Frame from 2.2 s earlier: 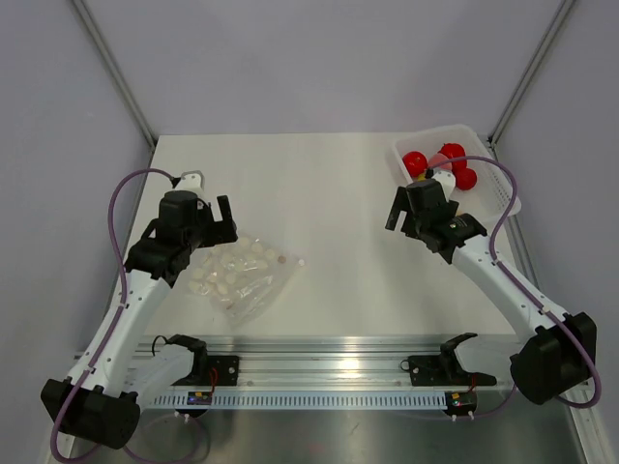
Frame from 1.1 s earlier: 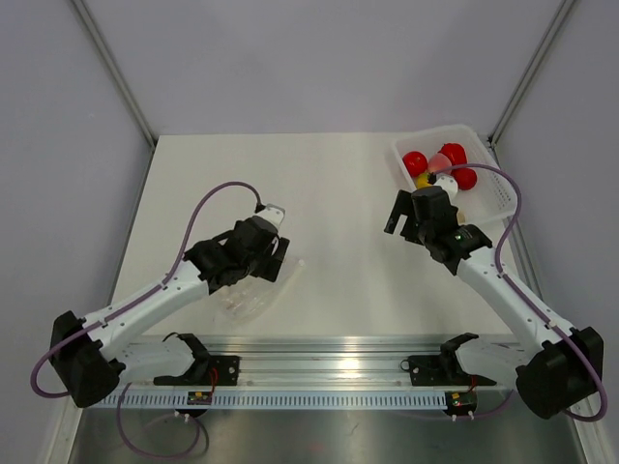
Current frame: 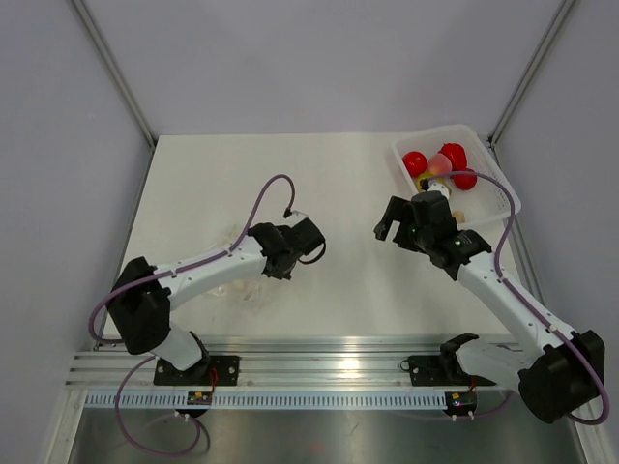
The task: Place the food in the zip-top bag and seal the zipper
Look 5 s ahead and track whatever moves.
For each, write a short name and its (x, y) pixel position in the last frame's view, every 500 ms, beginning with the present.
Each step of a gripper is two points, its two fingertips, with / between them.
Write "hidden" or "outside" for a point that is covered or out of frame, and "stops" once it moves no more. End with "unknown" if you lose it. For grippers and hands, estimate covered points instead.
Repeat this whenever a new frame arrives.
clear polka-dot zip-top bag: (251, 263) (304, 241) (315, 236) (320, 236) (322, 232) (316, 221) (311, 220) (309, 224) (310, 224) (322, 220) (347, 211)
small beige garlic bulb: (457, 218) (457, 218) (457, 218) (457, 218) (457, 218) hidden (457, 218) (455, 217) (452, 214) (455, 201) (436, 185)
robot's left gripper: (271, 269)/(271, 269) (324, 240)/(324, 240) (327, 240)/(327, 240) (324, 237)/(324, 237) (322, 228)/(322, 228) (329, 212)/(329, 212) (322, 216)/(322, 216) (323, 219)/(323, 219) (324, 219)/(324, 219) (329, 215)/(329, 215) (360, 201)/(360, 201)
robot's right gripper: (376, 229)/(406, 239) (343, 237)/(370, 244) (347, 234)/(371, 242) (359, 247)/(359, 247) (370, 234)/(370, 234) (382, 199)/(408, 202) (436, 167)/(462, 174) (445, 200)/(468, 208) (444, 218)/(458, 223) (452, 193)/(466, 199) (425, 173)/(440, 178)

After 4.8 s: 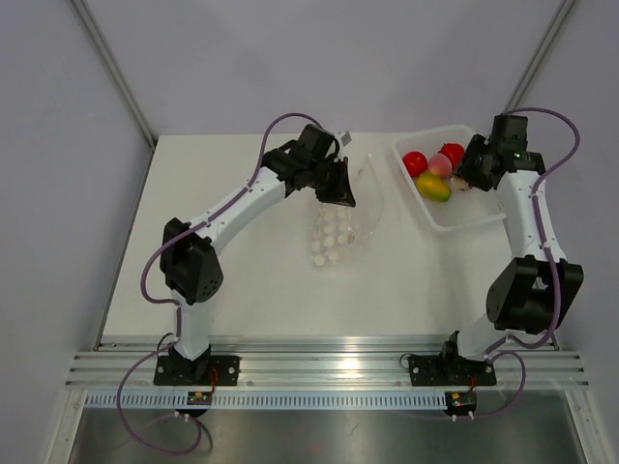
small beige garlic bulb: (460, 183) (386, 188) (363, 222) (352, 226) (361, 212) (351, 214) (355, 219) (354, 222) (354, 226) stops
robot's left gripper: (354, 204)/(354, 204) (360, 202)/(360, 202) (359, 203)/(359, 203) (352, 207)/(352, 207) (350, 193)/(350, 193) (346, 192)/(346, 192) (346, 196)/(346, 196) (347, 198)/(347, 198) (349, 202)/(349, 202) stops
robot's right gripper: (452, 174)/(466, 181) (377, 180)/(392, 183) (358, 187)/(386, 191) (416, 167)/(445, 175) (428, 179)/(457, 179) (429, 193)/(455, 185) (424, 192)/(449, 184) (421, 188)/(448, 178) (418, 179)/(439, 173) (415, 178)/(442, 171) (417, 185)/(444, 180)

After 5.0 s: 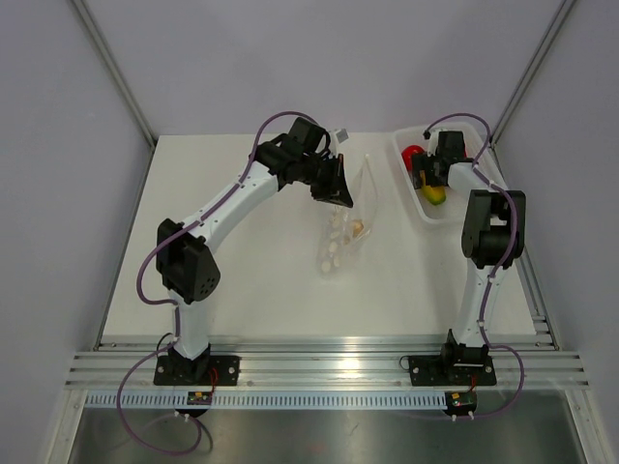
clear polka-dot zip-top bag: (346, 213) (354, 214) (353, 216) (352, 219) (358, 222) (362, 220) (362, 214) (356, 211) (353, 213) stops
small beige garlic bulb: (357, 227) (365, 229) (363, 231) (363, 232) (370, 233) (362, 240) (340, 252) (335, 252) (330, 253) (328, 253) (325, 253)
yellow-green mango: (431, 188) (444, 182) (421, 184) (396, 189) (392, 199) (380, 214) (358, 232) (352, 230) (348, 231) stops
robot's left gripper: (352, 204)/(352, 204) (360, 205)/(360, 205) (369, 208)/(369, 208) (373, 205)/(373, 205) (378, 202)/(378, 202) (379, 201)/(379, 201) (370, 204)/(370, 204) (361, 201)/(361, 201) stops
robot's right gripper: (417, 185)/(444, 180) (433, 176)/(457, 177) (431, 172)/(456, 179) (384, 173)/(407, 177) (373, 183)/(400, 190) (387, 175)/(417, 182) (452, 161)/(480, 175) (453, 168)/(480, 184) (454, 167)/(473, 188) (454, 165)/(470, 186) (458, 173)/(470, 189)

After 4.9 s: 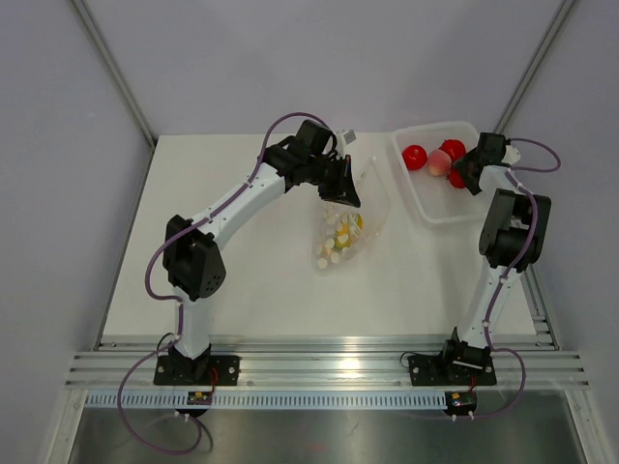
yellow-green mango: (346, 231) (342, 231) (347, 229) (349, 228) (348, 231) (343, 234) (338, 237) stops
red pomegranate: (459, 177) (466, 172) (457, 171) (410, 179) (383, 189) (371, 208) (352, 220) (340, 220) stops
robot's left gripper: (359, 204)/(359, 204) (359, 204)/(359, 204) (360, 202)/(360, 202) (362, 200)/(362, 200) (362, 201)/(362, 201) (363, 200)/(363, 200) (362, 197)/(362, 197) (353, 194)/(353, 194) stops
robot's right gripper: (457, 169)/(469, 186) (467, 166)/(480, 184) (462, 159)/(477, 175) (400, 172)/(418, 181) (372, 184)/(392, 190) (373, 188)/(395, 195) (376, 188)/(406, 195) (424, 147)/(449, 165) (409, 143)/(426, 165) (408, 149)/(423, 171) (413, 154)/(426, 173)

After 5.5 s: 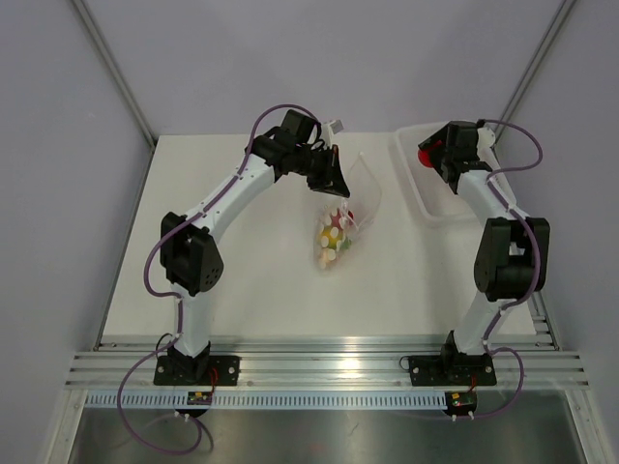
small beige garlic bulb: (327, 257) (327, 257) (326, 256) (320, 255) (316, 254) stops
red tomato: (430, 155) (427, 153) (381, 178) (354, 209) (348, 223) stops
pink peach: hidden (469, 181) (470, 181) (471, 181) (470, 181) (468, 182) (467, 182) (464, 180) (461, 179) (436, 168) (382, 187)
robot's right gripper: (424, 145)/(439, 166) (417, 147)/(437, 164) (360, 175)/(384, 184) (354, 190)/(384, 198) (417, 154)/(448, 165) (442, 169)/(473, 174) (456, 170)/(485, 175) (453, 179)/(480, 183) (453, 180)/(477, 186) (437, 156)/(461, 168) (360, 184)/(383, 189)

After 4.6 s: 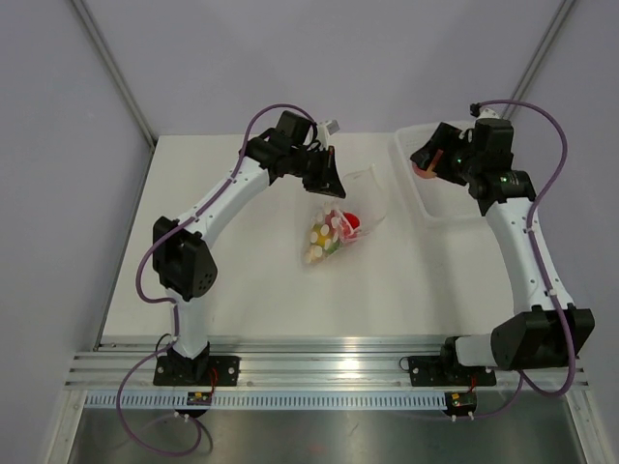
clear polka-dot zip-top bag: (344, 213) (343, 215) (341, 216) (340, 213) (335, 215) (316, 203) (319, 205) stops
white plastic basket: (453, 171) (453, 171) (453, 171) (453, 171) (455, 181) (427, 209) (419, 212) stops
small beige garlic bulb: (314, 253) (314, 253) (309, 252) (306, 251) (298, 251) (280, 235) (285, 241) (284, 245) stops
yellow-green mango: (323, 238) (323, 238) (320, 236) (316, 235) (311, 235) (293, 220) (296, 226) stops
red pomegranate: (335, 222) (335, 222) (334, 223) (333, 225) (328, 226) (312, 215) (315, 220) stops
red tomato: (348, 224) (348, 224) (345, 226) (341, 221) (335, 221) (309, 204) (314, 208) (313, 212) stops
pink peach: (427, 164) (365, 195) (360, 224) (356, 220) (351, 223) (334, 213) (335, 218) stops
red bell pepper: hidden (456, 154) (456, 154) (456, 154) (466, 165) (423, 215) (419, 221) (418, 222) (418, 222) (419, 203) (369, 190)
robot's left gripper: (345, 194)/(345, 194) (345, 194)/(345, 194) (346, 193)/(346, 193) (336, 192)/(336, 192) (328, 192)/(328, 192) (312, 181)/(312, 181) (312, 184)/(312, 184) stops
robot's right gripper: (414, 157)/(438, 167) (352, 192)/(375, 196) (365, 189)/(395, 193) (400, 179)/(430, 184) (407, 191)/(411, 191) (375, 220)/(380, 220) (370, 205)/(399, 206) (406, 204)/(436, 215) (405, 220)/(434, 225) (407, 201)/(433, 206) (356, 188)/(383, 189)

